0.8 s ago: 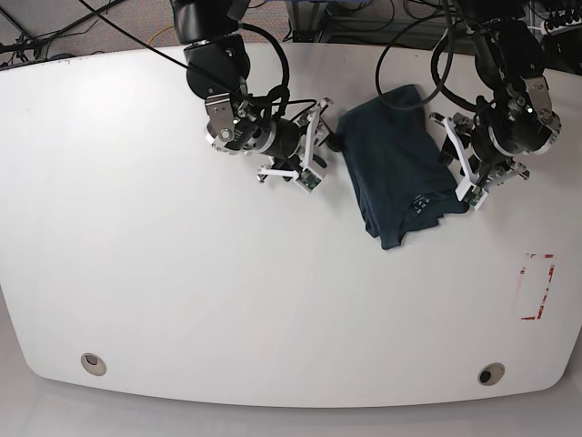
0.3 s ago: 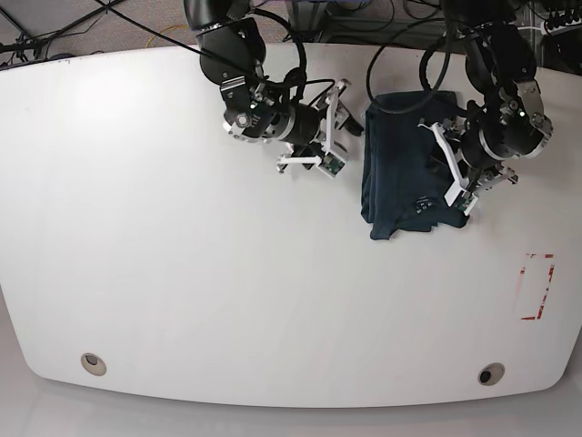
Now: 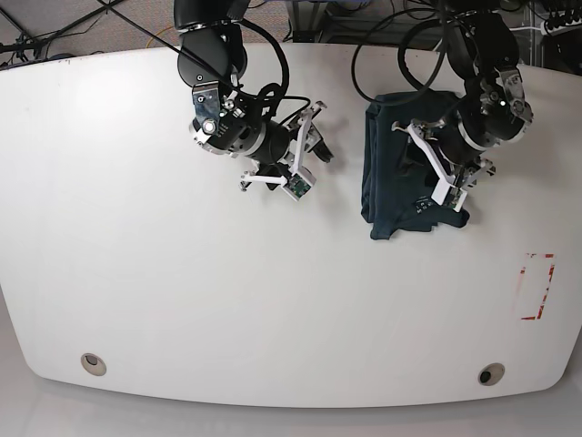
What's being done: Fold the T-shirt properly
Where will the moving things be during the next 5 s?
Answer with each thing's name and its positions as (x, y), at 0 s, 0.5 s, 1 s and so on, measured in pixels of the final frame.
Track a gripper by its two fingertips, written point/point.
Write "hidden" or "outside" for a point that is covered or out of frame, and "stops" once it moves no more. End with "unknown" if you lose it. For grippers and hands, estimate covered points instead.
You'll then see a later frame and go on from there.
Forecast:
dark teal T-shirt: (412, 163) (414, 168) (472, 177) (569, 171) (575, 164) stops
robot's left gripper: (427, 190)/(406, 180) (413, 179)/(384, 174) (468, 182)/(443, 169) (563, 176)/(540, 169) (573, 198)/(549, 184) (507, 249)/(477, 237) (461, 202)/(429, 194) (438, 127)/(404, 117) (427, 35)/(394, 26) outside outside
robot's right gripper: (331, 162)/(314, 178) (311, 169)/(293, 184) (304, 164)/(286, 179) (297, 165)/(279, 180) (283, 165)/(264, 179) (254, 200)/(233, 208) (182, 174)/(160, 177) (174, 105)/(152, 107) (173, 19)/(153, 18) outside (213, 5)/(196, 4)

